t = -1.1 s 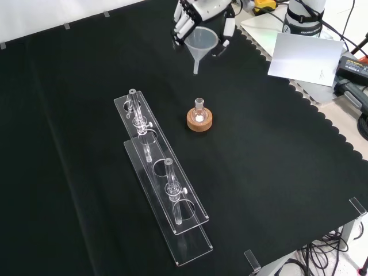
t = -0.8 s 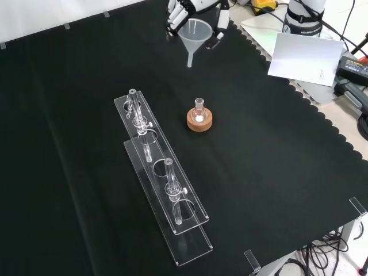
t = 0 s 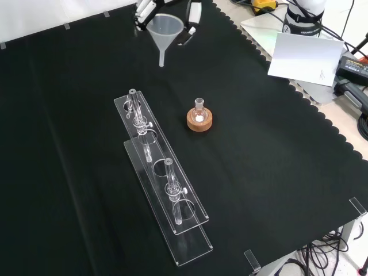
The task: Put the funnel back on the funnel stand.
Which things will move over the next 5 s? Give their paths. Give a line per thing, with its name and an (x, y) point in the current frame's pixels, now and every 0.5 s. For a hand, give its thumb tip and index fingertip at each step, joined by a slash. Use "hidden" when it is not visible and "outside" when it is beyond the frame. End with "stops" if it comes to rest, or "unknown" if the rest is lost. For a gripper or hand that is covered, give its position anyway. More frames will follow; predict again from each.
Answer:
translucent plastic funnel: (164, 33) (151, 44) (144, 59) (141, 65) (137, 71) (134, 77) (131, 83) (131, 88) (129, 98) stops
white and black robot hand: (179, 44)/(141, 34) (167, 55)/(127, 47) (161, 70)/(120, 64) (158, 76)/(117, 70) (154, 82)/(113, 76) (150, 88)/(110, 83) (146, 94)/(106, 90) (147, 98)/(108, 95) (155, 99)/(102, 99) (162, 86)/(108, 82) (173, 60)/(121, 53)

